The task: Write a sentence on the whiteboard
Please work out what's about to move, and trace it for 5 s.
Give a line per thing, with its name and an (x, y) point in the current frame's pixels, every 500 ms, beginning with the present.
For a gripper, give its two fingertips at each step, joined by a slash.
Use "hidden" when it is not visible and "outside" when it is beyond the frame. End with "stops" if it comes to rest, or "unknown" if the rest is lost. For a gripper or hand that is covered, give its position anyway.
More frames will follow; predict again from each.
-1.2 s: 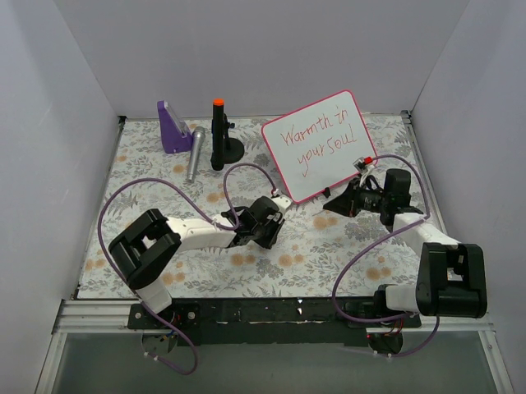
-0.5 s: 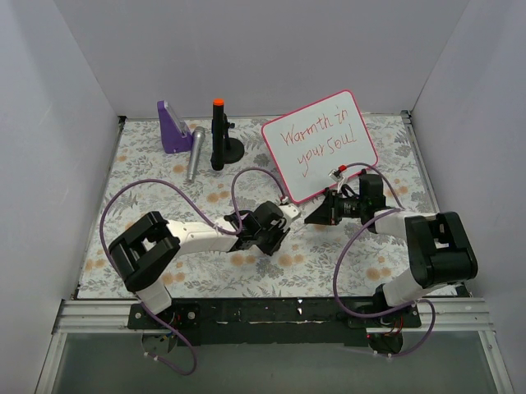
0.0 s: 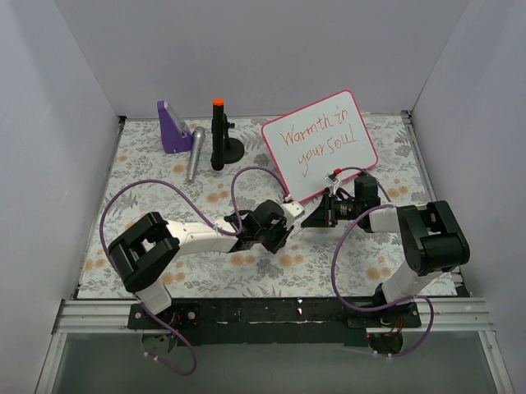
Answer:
robot's left gripper: (281, 241)/(284, 244) (283, 242)/(286, 245) (285, 241)/(288, 244) (286, 240)/(289, 243) (285, 238)/(288, 241) (287, 234)/(290, 237) (293, 230)/(295, 232) (290, 213)/(305, 225) (272, 211)/(293, 226) (282, 228)/(295, 242) (291, 236)/(294, 238)

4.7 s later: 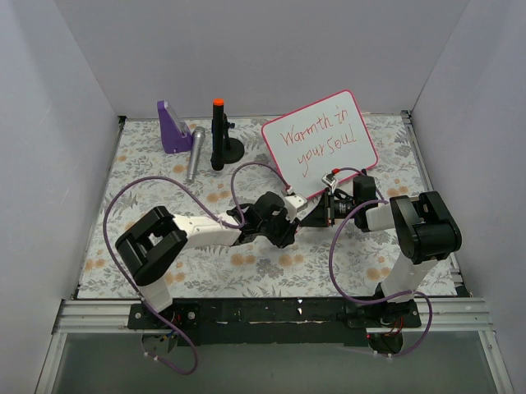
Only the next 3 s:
robot's left gripper: (288, 236)/(293, 241) (292, 231)/(294, 233) (290, 229)/(292, 231) (271, 208)/(292, 225) (232, 204)/(257, 212) (219, 196)/(246, 199) (207, 175)/(237, 177)
robot's right gripper: (300, 223)/(300, 223) (300, 217)/(301, 217) (296, 214)/(296, 214) (304, 225)/(304, 225) (322, 216)/(333, 214) (350, 196)/(369, 185) (380, 160)/(413, 155)

